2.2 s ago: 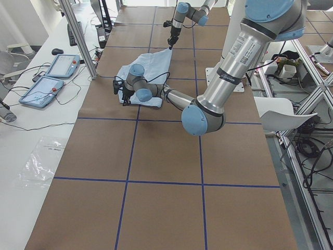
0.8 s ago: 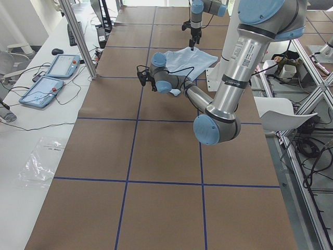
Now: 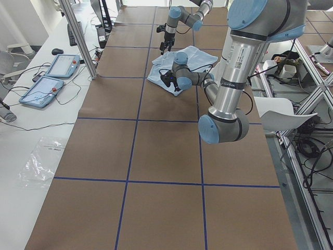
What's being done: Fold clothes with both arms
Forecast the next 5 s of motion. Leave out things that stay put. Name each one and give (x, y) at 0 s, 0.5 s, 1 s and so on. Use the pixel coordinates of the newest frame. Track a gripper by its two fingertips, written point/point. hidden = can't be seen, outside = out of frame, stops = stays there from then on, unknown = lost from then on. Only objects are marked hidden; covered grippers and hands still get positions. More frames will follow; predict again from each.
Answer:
light blue shirt: (181, 69) (181, 69) (180, 69) (174, 73) (167, 77) (159, 83) (155, 85) stops
robot's left gripper: (175, 91)/(169, 84) (182, 94)/(176, 87) (179, 93)/(177, 90) (164, 92)/(164, 92) (130, 96)/(130, 95) (122, 93)/(120, 88) (131, 90)/(126, 79) (132, 91)/(127, 79) (132, 92)/(127, 80) stops
robot's right gripper: (162, 55)/(169, 52) (160, 54)/(167, 51) (160, 54)/(167, 51) (160, 54)/(167, 51) (160, 54)/(167, 51) (162, 57)/(169, 54) (174, 66)/(182, 64) (178, 68)/(187, 67) (183, 71)/(191, 70) (185, 73)/(194, 71) (185, 74)/(193, 72)

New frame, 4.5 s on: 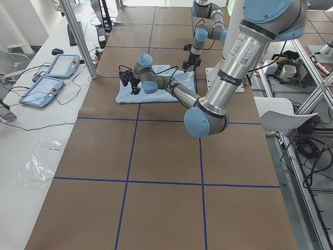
robot's left gripper: (132, 94)/(127, 82) (132, 94)/(126, 82) (132, 93)/(127, 82) (132, 93)/(127, 81) (132, 91)/(127, 80) (149, 87)/(143, 75) (177, 88)/(169, 78) (192, 93)/(184, 85) stops

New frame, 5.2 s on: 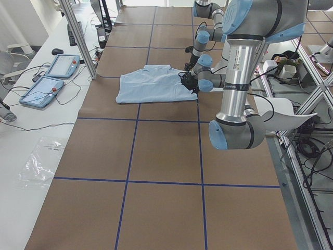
light blue shirt: (155, 85) (155, 85) (155, 85) (155, 85) (155, 85) (155, 85) (155, 85) (155, 85) (154, 85) (150, 86) (146, 86)
robot's left gripper: (191, 93)/(183, 85) (191, 93)/(183, 85) (191, 93)/(183, 85) (191, 93)/(183, 85) (192, 96)/(183, 88) (193, 100)/(184, 93) (193, 101)/(185, 94) (197, 101)/(190, 95) (191, 97)/(191, 97) (188, 83)/(188, 83) (161, 78)/(161, 78)
robot's right gripper: (187, 75)/(194, 73) (187, 76)/(194, 74) (187, 77)/(192, 76) (186, 76)/(187, 76) (186, 76)/(186, 76) (186, 76)/(186, 76) (186, 76)/(186, 76) (186, 76)/(186, 76) (186, 76)/(186, 76) (184, 71)/(184, 71) (161, 66)/(161, 66)

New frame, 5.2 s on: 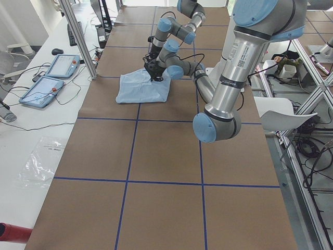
light blue shirt: (145, 86) (140, 85) (137, 85) stops
robot's left gripper: (149, 82)/(149, 82) (130, 90)/(130, 90) (121, 90)/(121, 90) (114, 88)/(114, 88) (115, 92)/(112, 86) (117, 93)/(112, 81) (120, 102)/(122, 89) (119, 128)/(126, 115) (117, 156)/(130, 142) (129, 171)/(142, 155) (134, 164)/(147, 150)
robot's right gripper: (149, 68)/(150, 68) (137, 70)/(137, 70) (132, 69)/(132, 69) (127, 66)/(127, 66) (122, 67)/(128, 68) (118, 60)/(128, 59) (130, 44)/(136, 39) (142, 18)/(145, 14) (156, 2)/outside (168, 1)/outside (167, 1)/outside

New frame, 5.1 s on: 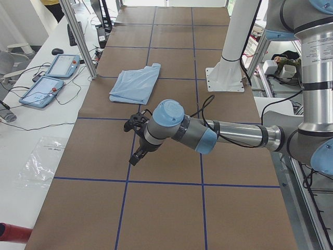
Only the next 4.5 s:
robot's left gripper: (134, 163)/(147, 149) (136, 165)/(149, 150) (138, 165)/(151, 151) (137, 164)/(150, 150) (137, 158)/(150, 144) stops

